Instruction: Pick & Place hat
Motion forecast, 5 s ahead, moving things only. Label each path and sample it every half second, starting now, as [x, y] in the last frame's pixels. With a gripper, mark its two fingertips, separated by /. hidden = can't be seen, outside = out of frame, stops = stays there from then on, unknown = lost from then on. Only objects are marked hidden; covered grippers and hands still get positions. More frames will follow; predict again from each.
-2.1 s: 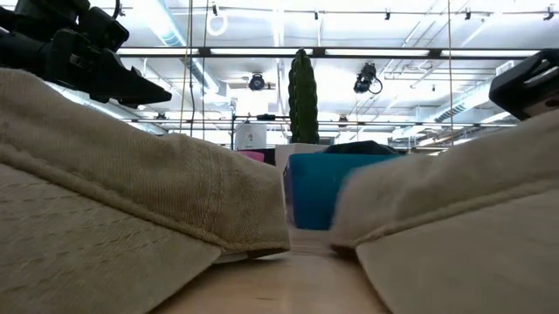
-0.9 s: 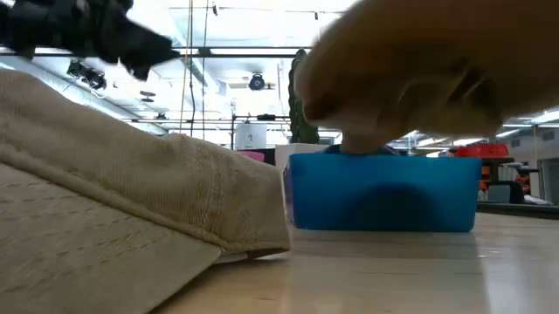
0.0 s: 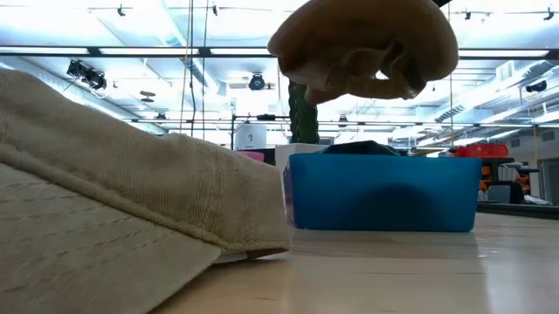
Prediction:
beige baseball cap: [362, 45] [357, 41] [355, 40] [347, 42] [335, 46] [325, 48] [302, 51] [263, 70] [213, 80] [195, 113] [185, 139]
robot's left gripper: outside outside [340, 7]/outside [338, 1]/outside outside [323, 9]/[323, 8] [310, 4]/[310, 4] [265, 42]/[265, 42] [217, 58]/[217, 58] [198, 83]/[198, 83] [192, 104]/[192, 104]
robot's right gripper: [401, 26]/[401, 26] [398, 23]/[397, 23] [394, 20]/[394, 20] [384, 25]/[384, 25] [378, 23]/[377, 23] [398, 11]/[374, 24] [401, 9]/[368, 32] outside/[379, 4] outside/[403, 8] outside/[419, 21] outside/[420, 14]

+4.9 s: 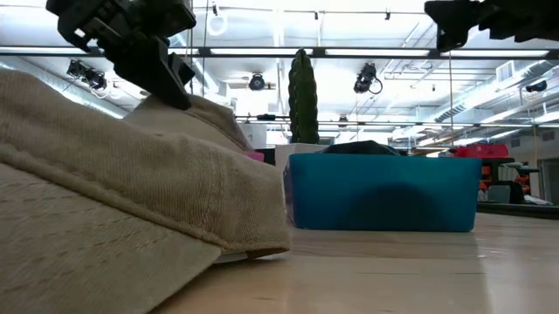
beige baseball cap: [186, 136] [182, 152] hidden hidden hidden hidden hidden hidden hidden hidden hidden
robot's left gripper: [189, 105]/[189, 105] [190, 117]/[190, 117] [182, 135]/[182, 135] [181, 152]/[178, 151] [189, 148]/[172, 143] [193, 98]/[177, 86] [189, 16]/outside outside outside [45, 75]/outside [17, 151]/outside
robot's right gripper: outside/[427, 7] [448, 24]/[423, 42] [467, 43]/[441, 59] [468, 48]/[441, 63] [469, 63]/[442, 76] [473, 68]/[446, 79] stops

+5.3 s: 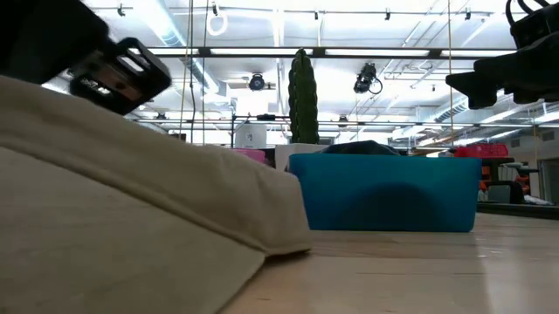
beige baseball cap: [121, 205] [126, 131] [136, 80] [163, 122] [185, 157] [184, 167] [183, 176] stops
robot's left gripper: outside [2, 7]/outside [140, 24]/[139, 24] [175, 79]/[175, 79] [195, 130]/[195, 130] [192, 146]/[192, 146] [190, 160]/[185, 161] [179, 119]/[166, 116] [103, 108]/[82, 108] [30, 62]/[0, 58] [35, 37]/[11, 30]

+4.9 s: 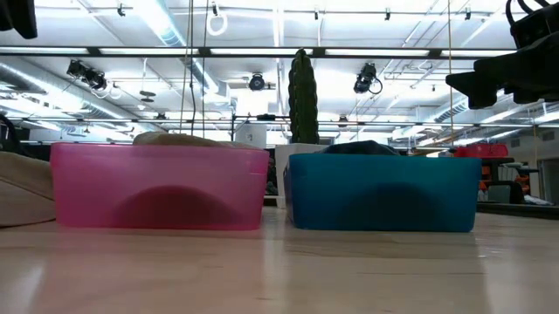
beige baseball cap: [183, 173] [183, 173] [183, 173] [183, 173] [183, 173] [183, 173] [183, 173] [183, 173] [183, 174] [183, 179] [183, 185]
beige baseball cap: [13, 190] [13, 191] [13, 191] [13, 192] [13, 191] [17, 150] [72, 124] [140, 103] [185, 121] [198, 160] [193, 179]
robot's left gripper: [29, 37]/[3, 28] [16, 65]/outside outside outside outside outside [28, 13]/[28, 13] [149, 59]/[149, 59] [201, 84]/[201, 83] [209, 155]/[209, 155] [212, 171]/[212, 171]

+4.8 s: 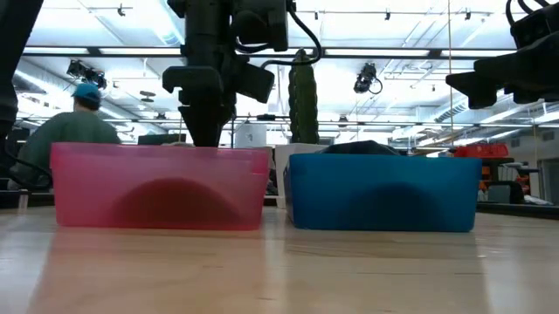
beige baseball cap: [173, 194] [178, 195] [164, 195] [155, 195] [155, 195] [156, 195] [160, 195] stops
beige baseball cap: [182, 184] [185, 187] [173, 186] [166, 185] [166, 185] [166, 185] [168, 185] stops
beige baseball cap: [192, 177] [194, 181] [185, 179] [180, 175] [182, 173] stops
pink plastic bin: [159, 187] [169, 187] [152, 186] [141, 186] [141, 186] [140, 186] [141, 186] stops
robot's left gripper: [208, 168]/[208, 168] [203, 194]/[203, 194] [198, 194]/[197, 194] [204, 147]/[201, 144] [250, 128]/[249, 127] [250, 155]/[250, 155] [238, 211]/[238, 211] [244, 148]/[244, 148] [159, 124]/[159, 124] [163, 134]/[163, 134] [170, 179]/[170, 179]

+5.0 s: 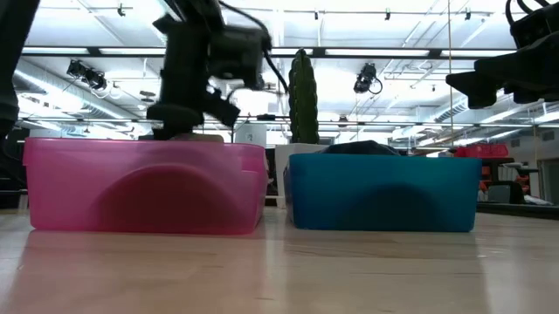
blue plastic bin: [383, 193] [383, 193] [383, 193] [383, 193] [378, 191] [364, 191] stops
robot's left gripper: [170, 179]/[170, 179] [171, 199]/[171, 199] [213, 158]/[213, 158] [297, 117]/[297, 117] [312, 169]/[312, 169] [303, 197]/[303, 197] [320, 127]/[320, 127] [315, 98]/[315, 98] [314, 104]/[314, 104] [277, 77]/[277, 77] [223, 53]/[223, 53]

